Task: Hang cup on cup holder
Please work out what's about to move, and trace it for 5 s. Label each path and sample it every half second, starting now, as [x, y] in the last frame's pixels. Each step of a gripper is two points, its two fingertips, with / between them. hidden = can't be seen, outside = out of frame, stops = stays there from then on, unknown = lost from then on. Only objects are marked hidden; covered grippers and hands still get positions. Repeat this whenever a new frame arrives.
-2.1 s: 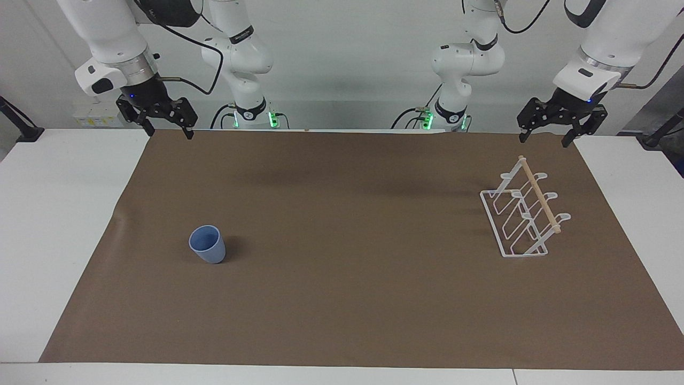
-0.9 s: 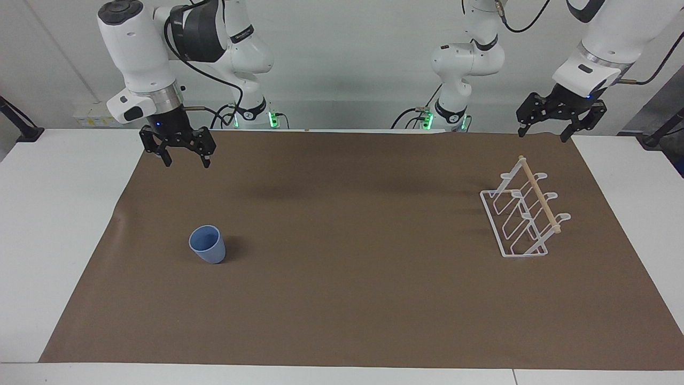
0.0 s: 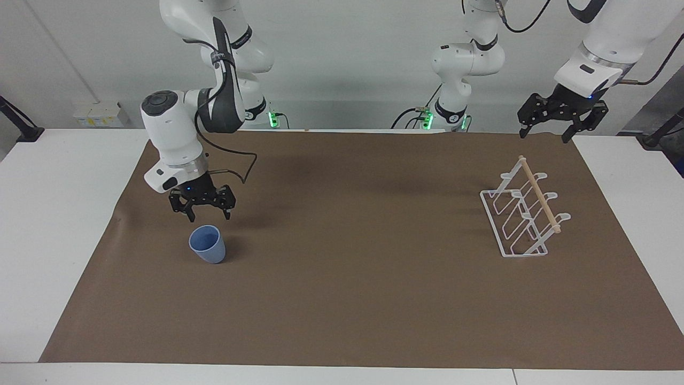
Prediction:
robot's right gripper: [194, 220]/[227, 218] [199, 230]/[231, 228] [200, 236]/[232, 233] [198, 237]/[230, 234] [196, 235]/[229, 232] [205, 236]/[238, 233] [205, 243]/[238, 240] [209, 244]/[237, 241] [221, 245]/[228, 244] [221, 245]/[223, 245] [221, 242]/[223, 241]

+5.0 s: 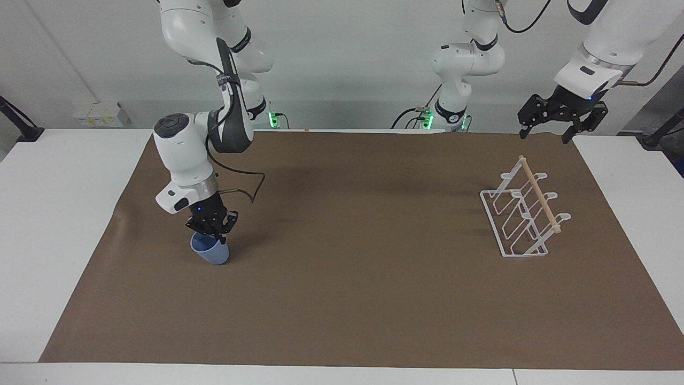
blue plastic cup: [210, 247] [203, 217] [199, 185] [225, 180] [288, 173] [345, 156] [399, 137] [425, 125] [434, 131] stops
robot's left gripper: [524, 136]/[564, 140] [524, 136]/[564, 140] [523, 136]/[562, 140] [521, 136]/[560, 140] [518, 134]/[557, 139] [512, 129]/[550, 144] [490, 123]/[518, 148] [485, 126]/[499, 154] [469, 124]/[476, 151] [450, 126]/[456, 152] [440, 128]/[444, 153]
robot's right gripper: [221, 242]/[223, 242] [215, 212]/[217, 212] [207, 177]/[209, 177] [234, 173]/[236, 173] [296, 164]/[298, 163] [347, 149]/[348, 148] [395, 134]/[396, 133] [417, 124]/[417, 125] [424, 133]/[424, 134] [424, 139]/[424, 140] [425, 139]/[425, 140]

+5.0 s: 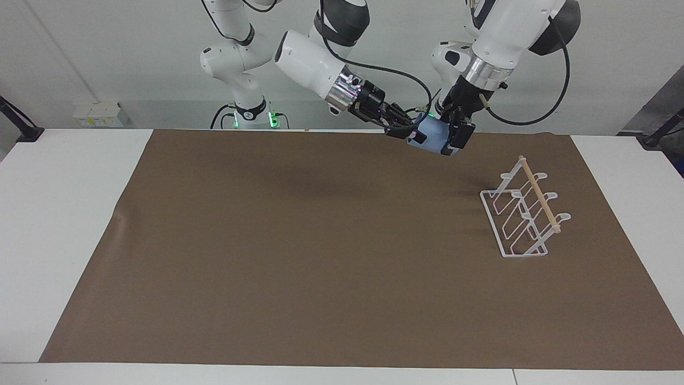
blue plastic cup: [435, 136] [435, 135] [435, 135] [439, 136] [449, 138] [478, 138] [514, 132] [544, 128] [559, 138] [556, 158] [547, 179]
robot's left gripper: [441, 129]/[446, 153] [436, 132]/[440, 152] [436, 132]/[440, 152] [438, 133]/[443, 152] [447, 135]/[453, 155] [480, 136]/[489, 156] [519, 123]/[534, 142] [544, 117]/[563, 134] [564, 126]/[582, 144] [556, 148]/[570, 168] [549, 165]/[561, 186]
robot's right gripper: [424, 139]/[425, 140] [425, 139]/[425, 140] [425, 139]/[425, 140] [422, 137]/[422, 145] [408, 139]/[396, 164] [394, 150]/[375, 180] [387, 157]/[367, 187] [381, 164]/[360, 193] [377, 166]/[357, 195] [363, 177]/[351, 200] [335, 192]/[335, 203]

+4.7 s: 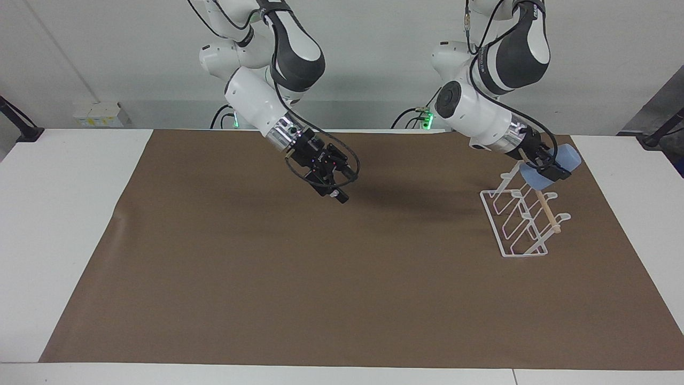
blue plastic cup: [552, 167] [545, 186] [548, 201] [550, 207] [542, 215] [520, 226] stops
robot's left gripper: [554, 155]/[568, 175] [547, 172]/[559, 193] [552, 188]/[563, 210] [557, 198]/[568, 219] [555, 198]/[567, 220] [552, 195]/[567, 221] [537, 180]/[556, 204] [513, 170]/[538, 191] [504, 160]/[536, 176] [503, 140]/[539, 152] [519, 130]/[557, 140]
robot's right gripper: [355, 181]/[347, 200] [315, 203]/[321, 206] [244, 221]/[272, 217] [206, 218]/[242, 213] [212, 177]/[247, 175] [211, 173]/[245, 172] [210, 168]/[242, 169] [201, 162]/[234, 163] stops

